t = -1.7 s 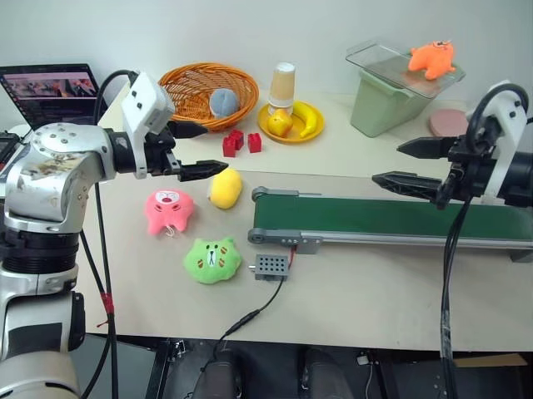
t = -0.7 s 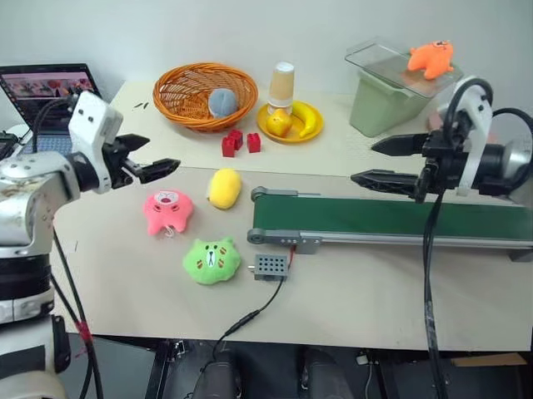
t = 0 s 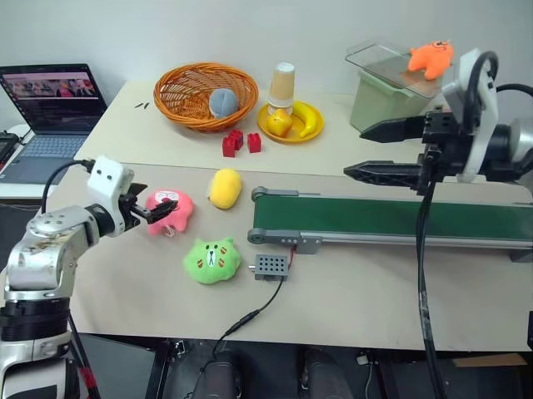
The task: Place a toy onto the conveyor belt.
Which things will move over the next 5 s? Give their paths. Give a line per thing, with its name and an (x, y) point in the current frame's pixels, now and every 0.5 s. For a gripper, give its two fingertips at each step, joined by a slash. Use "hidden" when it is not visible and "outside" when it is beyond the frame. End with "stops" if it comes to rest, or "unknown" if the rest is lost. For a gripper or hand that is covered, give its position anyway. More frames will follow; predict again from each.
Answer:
pink plush toy: (169, 211) (175, 197) (180, 184) (210, 172) (264, 175) (298, 193) (341, 203) (384, 214) (434, 221) (485, 223) (520, 225)
left gripper: (178, 202)/(148, 186) (180, 191)/(160, 179) (182, 180)/(171, 172) (210, 170)/(205, 165) (265, 173)/(260, 166) (286, 186)/(280, 176) (264, 181)/(253, 164) (242, 177)/(227, 152) (218, 206)/(205, 177) (214, 256)/(210, 220) (223, 264)/(221, 235)
right gripper: (343, 170)/(360, 136) (351, 176)/(368, 142) (360, 181)/(377, 148) (368, 182)/(388, 150) (378, 181)/(404, 148) (388, 185)/(418, 154) (381, 186)/(408, 154) (374, 187)/(398, 154) (362, 191)/(383, 158) (366, 190)/(386, 158) (373, 196)/(392, 162)

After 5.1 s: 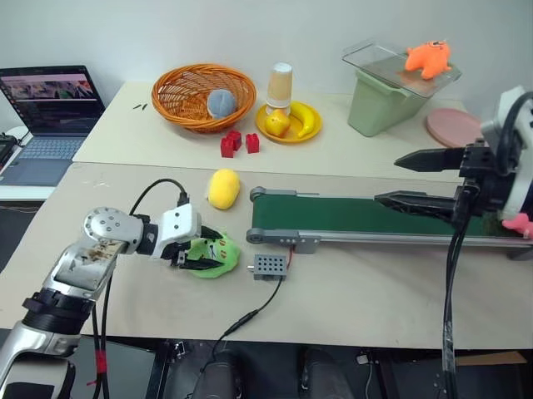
green plush toy: (212, 255) (212, 256) (233, 171) (266, 190) (298, 209) (350, 208) (404, 210) (459, 213) (505, 216) hidden hidden
yellow plush mango: (225, 189) (225, 189) (225, 189) (225, 189) (225, 189) (225, 189) (225, 189) (225, 189) (225, 189) (224, 187) (219, 161)
left gripper: (225, 263)/(223, 237) (223, 254)/(219, 247) (245, 167)/(240, 160) (276, 189)/(275, 178) (308, 211)/(310, 196) (330, 166)/(324, 127) (273, 165)/(260, 126) (233, 176)/(213, 150) (238, 183)/(215, 166) (239, 183)/(226, 174) (232, 157)/(225, 152)
right gripper: (374, 197)/(393, 163) (366, 212)/(381, 176) (370, 219)/(385, 184) (378, 217)/(396, 182) (386, 216)/(406, 180) (380, 216)/(401, 181) (374, 207)/(395, 172) (371, 200)/(390, 166) (372, 197)/(393, 163) (373, 197)/(397, 164) (376, 198)/(400, 166)

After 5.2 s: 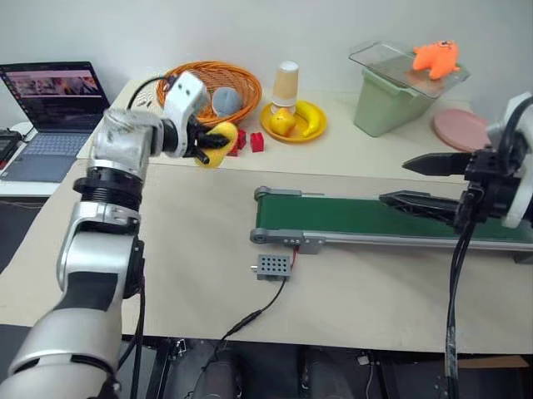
yellow plush mango: (216, 145) (281, 149) (306, 139) (309, 148) (312, 150) (314, 150) (316, 149) (330, 162) (334, 166) (312, 189) (324, 199)
left gripper: (229, 140)/(222, 136) (299, 142)/(292, 136) (319, 126)/(312, 125) (321, 135)/(315, 134) (323, 137)/(317, 136) (325, 136)/(319, 136) (331, 131)/(312, 133) (313, 89)/(281, 90) (266, 194)/(252, 178) (256, 202)/(246, 180) (256, 198)/(245, 176)
right gripper: (378, 197)/(401, 165) (367, 199)/(391, 168) (349, 196)/(376, 167) (318, 184)/(348, 159) (304, 176)/(336, 155) (309, 164)/(328, 153) (316, 160)/(322, 155) (330, 169)/(336, 165) (341, 178)/(346, 167) (323, 205)/(323, 194) (320, 220)/(322, 195)

